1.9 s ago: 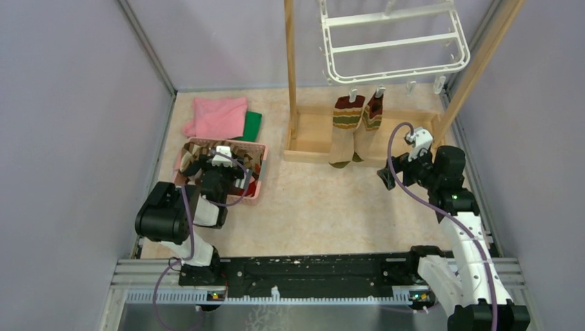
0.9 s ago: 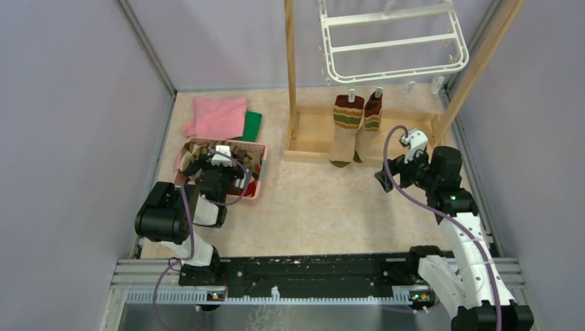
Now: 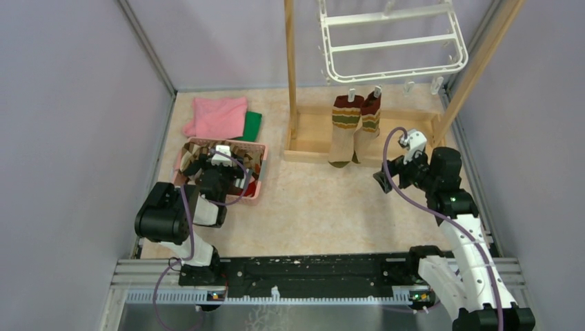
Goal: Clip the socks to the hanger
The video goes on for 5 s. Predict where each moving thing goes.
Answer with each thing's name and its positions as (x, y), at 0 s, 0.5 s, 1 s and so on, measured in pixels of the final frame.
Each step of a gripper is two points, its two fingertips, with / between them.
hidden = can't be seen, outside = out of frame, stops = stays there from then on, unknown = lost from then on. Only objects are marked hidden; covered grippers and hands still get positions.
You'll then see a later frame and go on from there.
brown striped sock: (210, 157) (210, 157) (210, 157) (210, 157) (210, 157) (215, 150) (244, 154) (292, 181) (342, 181) (336, 184) (342, 182)
robot's left gripper: (215, 156)/(239, 158) (210, 148)/(235, 148) (213, 137)/(239, 137) (213, 147)/(227, 140) (218, 156)/(222, 153) (209, 146)/(209, 146) (243, 133)/(243, 133) (299, 164)/(299, 164) (349, 175)/(349, 175) (352, 165)/(352, 165) (352, 163)/(353, 163)
robot's right gripper: (374, 174)/(397, 161) (372, 176)/(394, 161) (372, 178)/(394, 162) (372, 178)/(394, 163) (372, 178)/(394, 162) (372, 178)/(394, 162) (364, 196)/(376, 174) (365, 198)/(365, 166) (362, 186)/(362, 154) (361, 178)/(361, 153) (359, 165)/(359, 164)

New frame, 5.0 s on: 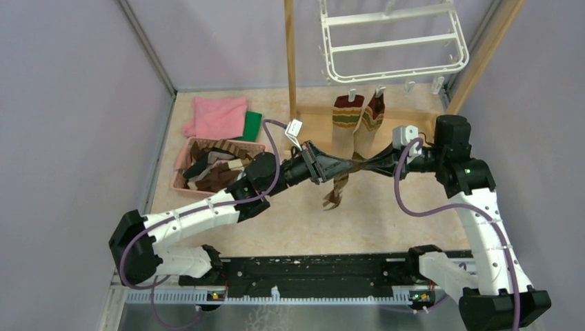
brown striped sock: (343, 182) (357, 193) (354, 201) (352, 200) (355, 194) (357, 188) (360, 182) (362, 175) (365, 169) stops
robot's left gripper: (352, 163)/(352, 163) (309, 174)/(321, 200) (333, 175)/(339, 206) (354, 182)/(356, 194) (357, 189)/(357, 189) (358, 177)/(358, 177) (382, 158)/(382, 158) (364, 115)/(364, 115) (369, 129)/(369, 129) (372, 135)/(372, 135) (373, 136)/(373, 136)
robot's right gripper: (359, 165)/(359, 165) (361, 176)/(361, 176) (362, 187)/(362, 186) (361, 187)/(361, 186) (361, 188)/(361, 184) (393, 150)/(404, 130) (392, 152)/(409, 124) (399, 127)/(424, 106) (408, 112)/(430, 98) (407, 99)/(423, 89) (400, 92)/(417, 81)

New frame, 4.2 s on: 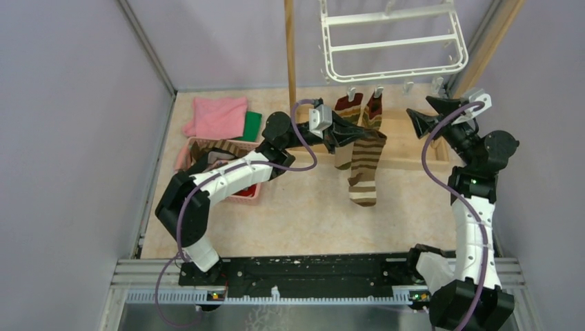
robot's right gripper: (409, 107)/(426, 97) (407, 95)/(424, 85) (397, 90)/(414, 80) (390, 88)/(406, 78) (390, 84)/(404, 76) (393, 86)/(405, 79) (394, 86)/(403, 81) (394, 86)/(404, 81) stops

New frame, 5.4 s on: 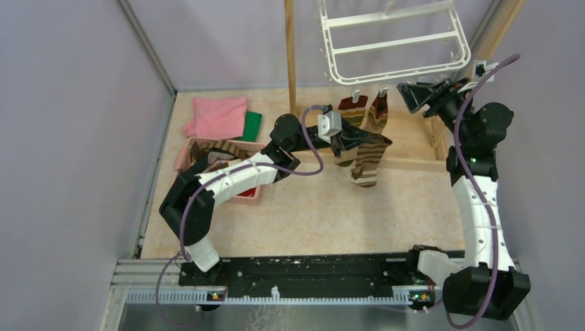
robot's right gripper: (400, 84)/(415, 82) (399, 86)/(414, 82) (397, 87)/(410, 81) (394, 89)/(410, 81) (390, 88)/(411, 79) (384, 90)/(405, 76) (389, 90)/(410, 74) (392, 90)/(412, 75) (393, 91)/(408, 78) (393, 91)/(404, 80) (389, 91)/(403, 79)

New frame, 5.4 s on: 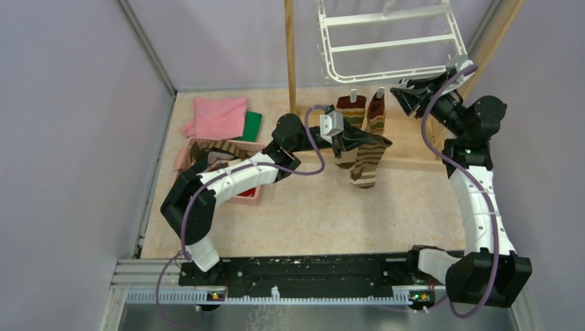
brown striped sock: (368, 159) (369, 160) (370, 161) (370, 162) (371, 163) (372, 164) (372, 165) (373, 166) stops
beige sock with maroon cuff: (348, 131) (347, 130) (346, 129) (345, 128) (344, 127) (342, 126) (341, 125) (340, 124) stops
beige sock with maroon cuff: (373, 127) (372, 126) (370, 125) (369, 125) (368, 124) (366, 123) (365, 122) (364, 121) (362, 120) stops
robot's left gripper: (376, 138)/(376, 138) (376, 138)/(376, 138) (376, 141)/(376, 141) (361, 149)/(361, 149) (360, 156)/(360, 156) (363, 159)/(363, 159) (363, 159)/(363, 159) (361, 154)/(363, 161) (336, 131)/(344, 149) (371, 111)/(379, 131) (358, 150)/(364, 173)
robot's right gripper: (391, 87)/(399, 81) (388, 90)/(401, 79) (389, 130)/(412, 109) (381, 178)/(394, 150) (373, 179)/(381, 155) (372, 169)/(377, 150) (374, 163)/(375, 155) (373, 162)/(374, 161) (398, 135)/(399, 134) (396, 154)/(396, 154) (386, 164)/(386, 163)

